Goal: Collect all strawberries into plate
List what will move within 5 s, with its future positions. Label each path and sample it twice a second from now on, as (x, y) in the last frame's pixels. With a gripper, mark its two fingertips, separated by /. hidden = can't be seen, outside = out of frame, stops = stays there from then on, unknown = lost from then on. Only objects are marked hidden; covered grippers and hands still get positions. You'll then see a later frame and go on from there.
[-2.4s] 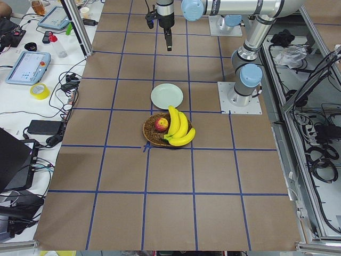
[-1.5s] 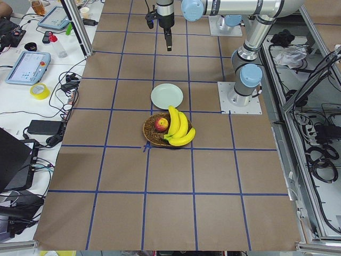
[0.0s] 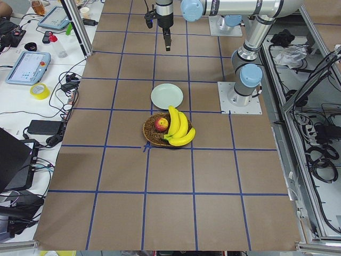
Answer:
robot's right gripper: outside outside outside outside outside outside outside (162, 13)/(161, 6) (164, 35)/(164, 29) (169, 43)/(168, 36) (169, 45)/(169, 39)

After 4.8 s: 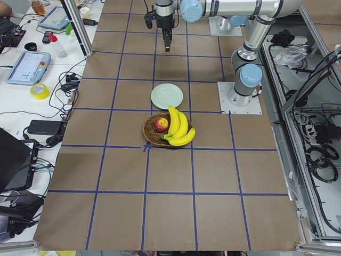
robot's left gripper: (168, 52)/(166, 42) (168, 52)/(166, 42) (168, 52)/(166, 42) (168, 52)/(166, 42) (168, 52)/(166, 42) (168, 52)/(166, 42) (166, 53)/(165, 43) (163, 57)/(160, 47) (167, 59)/(162, 49) (171, 65)/(166, 56) (174, 67)/(169, 59)
robot's right gripper: (170, 44)/(169, 38) (169, 45)/(169, 41) (167, 43)/(167, 40) (166, 49)/(166, 47) (170, 63)/(171, 60) (168, 62)/(170, 55) (160, 34)/(162, 26) (161, 20)/(162, 12) (166, 21)/(167, 14) (166, 25)/(167, 18) (167, 27)/(168, 21)

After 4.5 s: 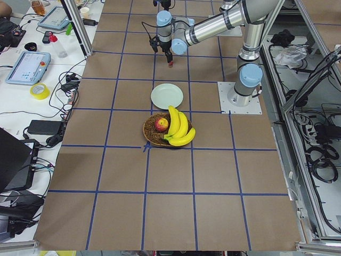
red strawberry: (170, 64) (170, 63) (170, 63) (163, 60) (161, 74) (160, 86) (162, 91) (163, 96) (163, 98) (163, 99) (163, 100)
red strawberry: hidden hidden hidden hidden hidden (168, 21) (165, 31) (163, 44) (164, 52) (165, 61) (166, 66)
robot's left gripper: (171, 65)/(166, 55) (174, 67)/(169, 59) (172, 64)/(171, 61) (165, 62)/(163, 59) (158, 72)/(158, 69) (162, 88)/(161, 84) (165, 96)/(165, 92) (166, 97)/(165, 94) (164, 98)/(163, 89) (156, 86)/(155, 75) (157, 60)/(155, 49)
robot's right gripper: (166, 25)/(167, 18) (167, 27)/(168, 21) (168, 28)/(168, 22) (168, 28)/(169, 24) (168, 26)/(168, 23) (167, 25)/(167, 23) (160, 29)/(161, 26) (163, 53)/(164, 50) (166, 64)/(167, 61) (166, 62)/(168, 57) (162, 37)/(164, 30)

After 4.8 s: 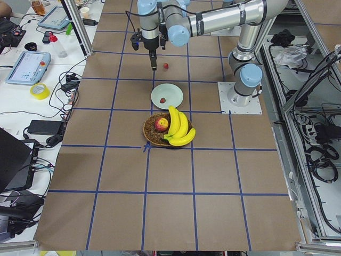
robot's left gripper: (155, 72)/(153, 61) (159, 54)/(158, 43) (163, 54)/(162, 43) (165, 55)/(164, 44) (165, 55)/(164, 44) (165, 55)/(164, 44) (165, 55)/(164, 44) (166, 56)/(165, 45) stops
robot's right gripper: (164, 52)/(167, 44) (161, 24)/(163, 16) (166, 17)/(167, 9) (168, 23)/(167, 16) (169, 22)/(167, 16) (169, 23)/(168, 18) (169, 23)/(168, 21) (165, 19)/(165, 17) (164, 31)/(164, 29) (169, 50)/(170, 48) (172, 59)/(172, 56)

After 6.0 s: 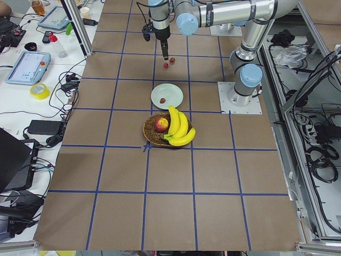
red strawberry: (166, 66) (166, 66) (166, 66) (166, 66) (166, 66) (166, 66) (167, 66) (164, 67) (159, 69) (160, 82) (164, 90)
robot's left gripper: (166, 60)/(165, 49) (165, 60)/(163, 49) (167, 63)/(163, 54) (168, 67)/(163, 58) (167, 69)/(163, 61) (168, 71)/(163, 64) (168, 70)/(166, 67) (163, 67)/(161, 63) (158, 72)/(157, 68) (161, 88)/(161, 84) (166, 93)/(165, 88)
robot's right gripper: (162, 42)/(164, 35) (155, 1)/outside outside outside outside outside outside outside outside stops

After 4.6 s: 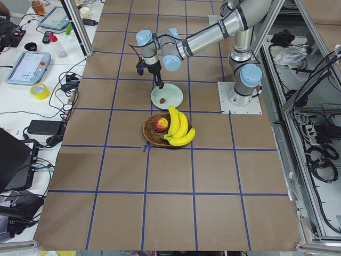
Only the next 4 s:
red strawberry: (161, 86) (164, 92) (168, 98) (172, 103) (170, 104) stops
red strawberry: hidden hidden hidden (172, 60) (172, 60) (172, 60) (172, 60) (167, 63) (162, 66)
robot's left gripper: (163, 90)/(162, 86) (166, 93)/(165, 88) (164, 90)/(163, 80) (162, 70)/(159, 60) (167, 63)/(163, 53) (170, 65)/(166, 56) (171, 63)/(169, 59) (169, 60)/(168, 58) (159, 64)/(159, 63)

